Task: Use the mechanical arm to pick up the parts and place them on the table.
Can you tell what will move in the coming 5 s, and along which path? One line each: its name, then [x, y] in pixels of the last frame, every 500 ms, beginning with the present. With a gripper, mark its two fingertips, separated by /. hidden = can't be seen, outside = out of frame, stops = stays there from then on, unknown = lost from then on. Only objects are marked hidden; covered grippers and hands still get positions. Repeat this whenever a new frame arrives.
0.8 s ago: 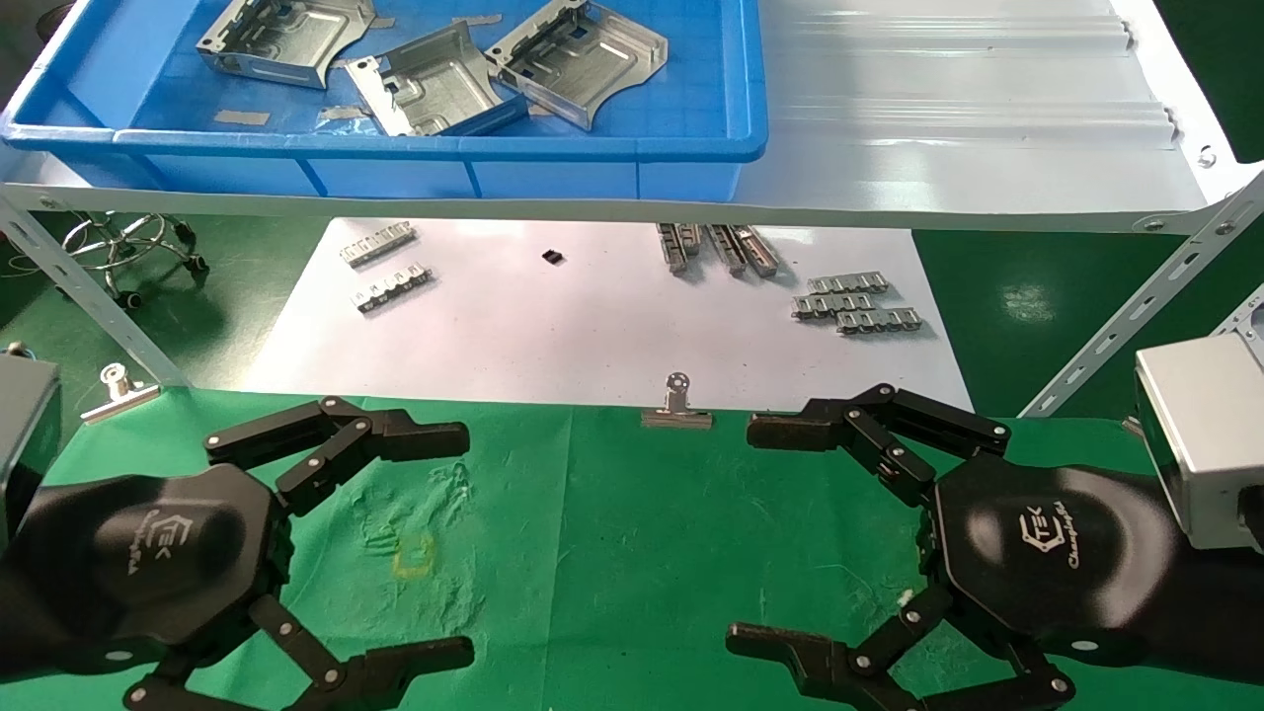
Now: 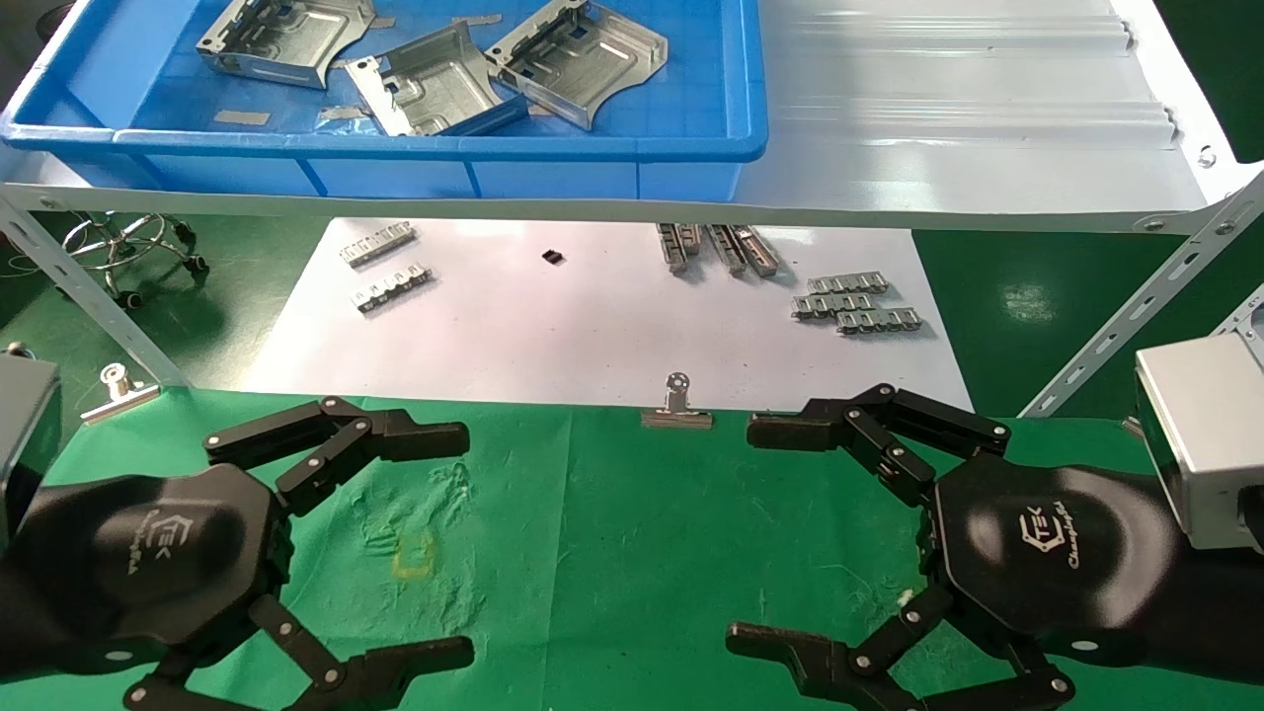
silver metal bracket: [435, 85] [435, 85] [435, 85] [435, 85] [435, 85] [435, 85] [435, 85] [435, 85] [435, 90] [435, 99] [410, 49]
silver metal bracket: [577, 59] [577, 59] [577, 59] [577, 59] [577, 59] [577, 59] [577, 59] [577, 59] [583, 64] [594, 72] [599, 75]
robot's left gripper: [424, 665]/[432, 488] [424, 665]/[432, 488] [440, 591]/[436, 433] [484, 330]/[448, 218] [458, 129]/[406, 49] [411, 64]/[351, 8] [407, 89]/[348, 48] [404, 99]/[344, 62] [404, 118]/[353, 87] [395, 114]/[366, 95] [375, 60]/[363, 52]
robot's right gripper: [677, 648]/[690, 448] [677, 648]/[690, 448] [673, 641]/[687, 452] [657, 609]/[670, 473] [647, 561]/[652, 510] [647, 540]/[648, 528] stops

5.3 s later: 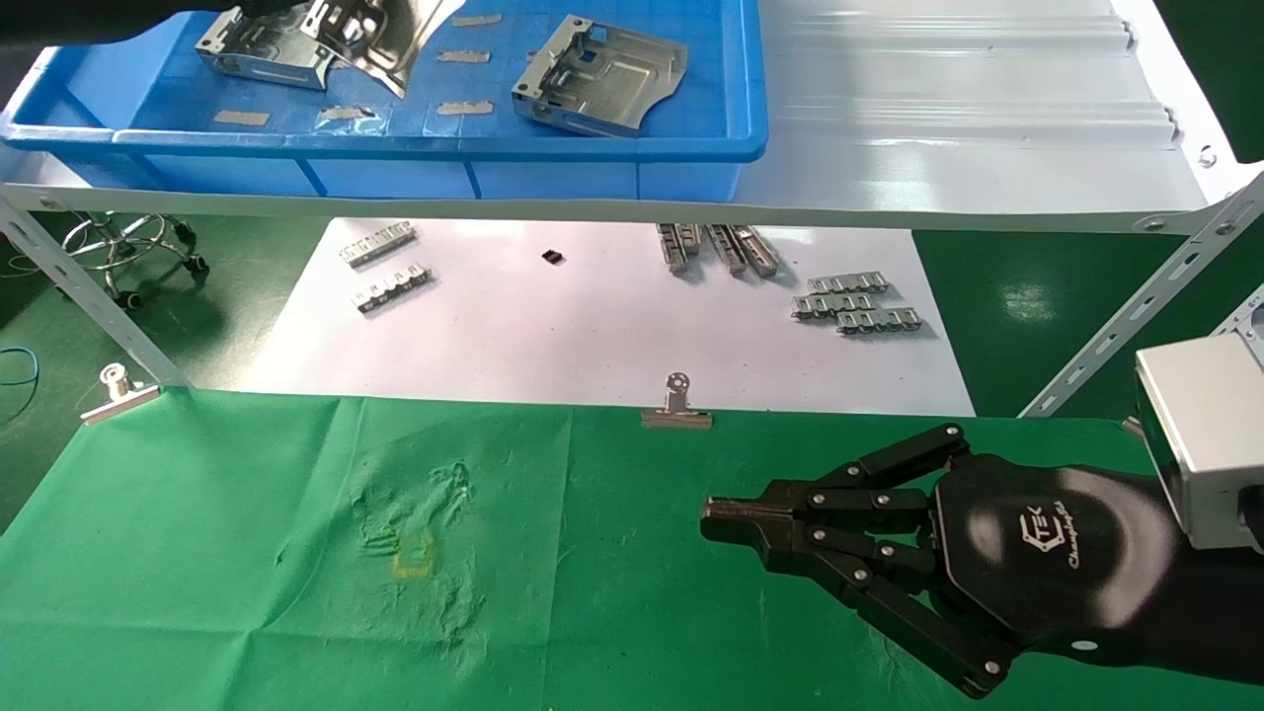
silver metal bracket: [391, 10] [442, 91] [421, 369] [388, 542] [371, 566] [389, 542] [397, 546] [398, 558] stops
robot's left gripper: outside [398, 14]/outside [408, 311]/[409, 293] [363, 507]/[366, 493] [374, 522]/[376, 510] [397, 519]/[398, 511] [404, 520]/[404, 515] [400, 528]/[403, 518] [417, 551]/[422, 509] [436, 573]/[441, 473] [443, 599]/[447, 466]

